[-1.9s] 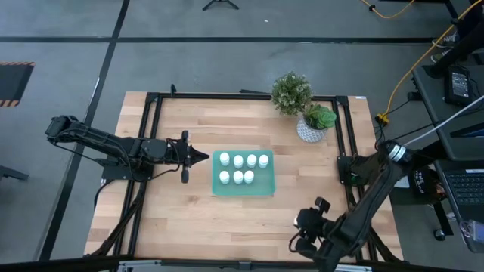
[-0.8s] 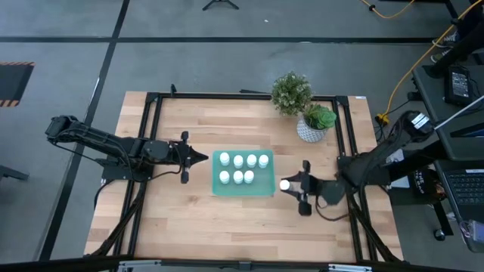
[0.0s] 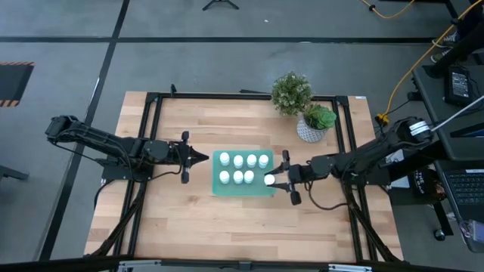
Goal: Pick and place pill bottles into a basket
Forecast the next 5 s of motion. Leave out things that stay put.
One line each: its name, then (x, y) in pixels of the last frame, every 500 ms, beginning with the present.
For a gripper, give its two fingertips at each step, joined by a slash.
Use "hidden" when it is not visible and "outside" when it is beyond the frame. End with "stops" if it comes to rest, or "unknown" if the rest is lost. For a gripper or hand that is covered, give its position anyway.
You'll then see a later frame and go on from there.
white pill bottle: (269, 181) (259, 176) (258, 175) (258, 175) (258, 175) (259, 176) stops
robot's right gripper: (267, 185)/(266, 176) (257, 181)/(256, 172) (256, 178)/(257, 170) (255, 178)/(256, 170) (255, 178)/(256, 170) (255, 179)/(257, 170) (255, 180)/(256, 169) (256, 179)/(257, 168) (269, 170)/(269, 170) (277, 171)/(277, 170) (278, 171)/(278, 171)

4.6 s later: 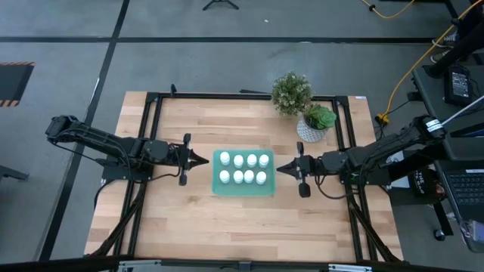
robot's left gripper: (209, 162)/(209, 162) (203, 151)/(203, 152) (191, 147)/(191, 147) (191, 143)/(191, 143) (191, 142)/(191, 142) (191, 139)/(191, 139) (189, 131)/(189, 131) stops
robot's right gripper: (277, 171)/(277, 170) (280, 169)/(280, 169) (293, 160)/(293, 160) (303, 160)/(303, 160) (309, 160)/(309, 159) (306, 157)/(306, 157) stops

